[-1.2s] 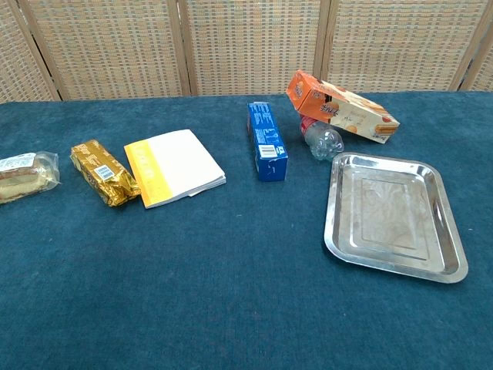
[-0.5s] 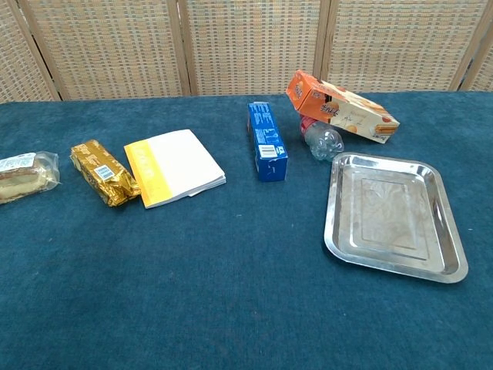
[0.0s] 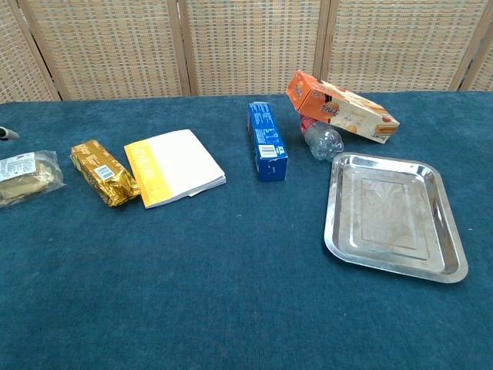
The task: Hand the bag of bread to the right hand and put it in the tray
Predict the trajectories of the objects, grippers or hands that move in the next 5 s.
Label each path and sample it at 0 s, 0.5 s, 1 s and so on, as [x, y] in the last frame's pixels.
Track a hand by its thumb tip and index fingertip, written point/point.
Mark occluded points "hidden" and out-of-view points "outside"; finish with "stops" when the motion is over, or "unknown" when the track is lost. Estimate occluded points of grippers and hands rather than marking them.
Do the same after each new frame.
clear bag of bread: [23, 178] [38, 153] [100, 148] [197, 202] [223, 245] [223, 245] [223, 245] [219, 245] [223, 222] [319, 169] [383, 159]
left robot hand: [0, 192]/[18, 137] [27, 169]/[39, 124] [85, 164]/[100, 120] [178, 204]/[214, 142] [125, 181]/[161, 103] [0, 119]/[23, 42] outside outside outside outside outside
right robot hand: outside outside outside outside outside outside [305, 272]/[185, 224] [255, 262]/[168, 236] [248, 234]/[181, 211] [333, 180]/[277, 151] [403, 158]/[345, 117]

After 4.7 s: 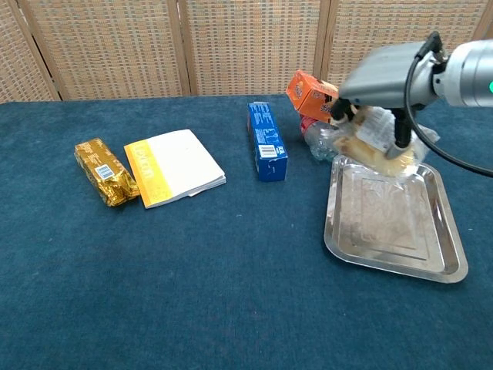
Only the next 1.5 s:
clear bag of bread: [380, 144] [386, 169] [389, 183] [389, 183]
right robot hand: [389, 155]/[338, 125] [412, 159]/[349, 111] [425, 162]/[355, 103] outside

